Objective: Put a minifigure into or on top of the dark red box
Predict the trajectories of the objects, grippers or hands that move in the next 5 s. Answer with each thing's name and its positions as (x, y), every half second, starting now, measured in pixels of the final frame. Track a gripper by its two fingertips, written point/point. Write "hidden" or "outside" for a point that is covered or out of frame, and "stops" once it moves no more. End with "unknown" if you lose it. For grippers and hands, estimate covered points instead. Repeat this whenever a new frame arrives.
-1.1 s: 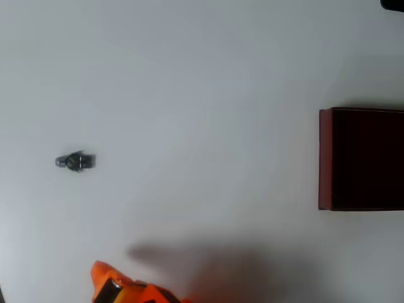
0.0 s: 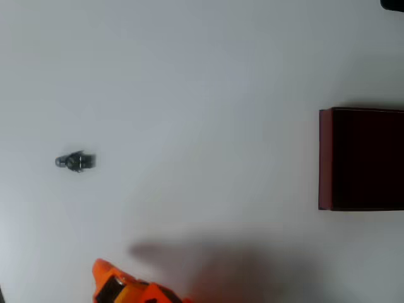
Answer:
gripper: (100, 262)/(100, 262) (119, 241)/(112, 227) (117, 240)/(113, 222) (103, 240)/(99, 216) (103, 235)/(104, 211) (83, 213)/(85, 190) (80, 197)/(80, 172) (71, 180)/(72, 154) (75, 177)/(75, 153) (81, 177)/(81, 153) (82, 172)/(82, 150)

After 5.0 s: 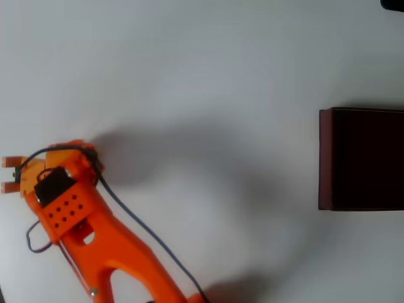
dark grey minifigure: hidden hidden hidden hidden (236, 191) (371, 193) hidden (353, 138) stops
gripper: (82, 172)/(82, 150) (83, 173)/(83, 164) (85, 177)/(85, 169) (127, 191)/(128, 182) (248, 204)/(253, 199) (373, 207)/(380, 204) (366, 176)/(381, 168) (312, 152)/(322, 138) (160, 213)/(160, 212) (100, 271)/(100, 271) (98, 285)/(98, 285)

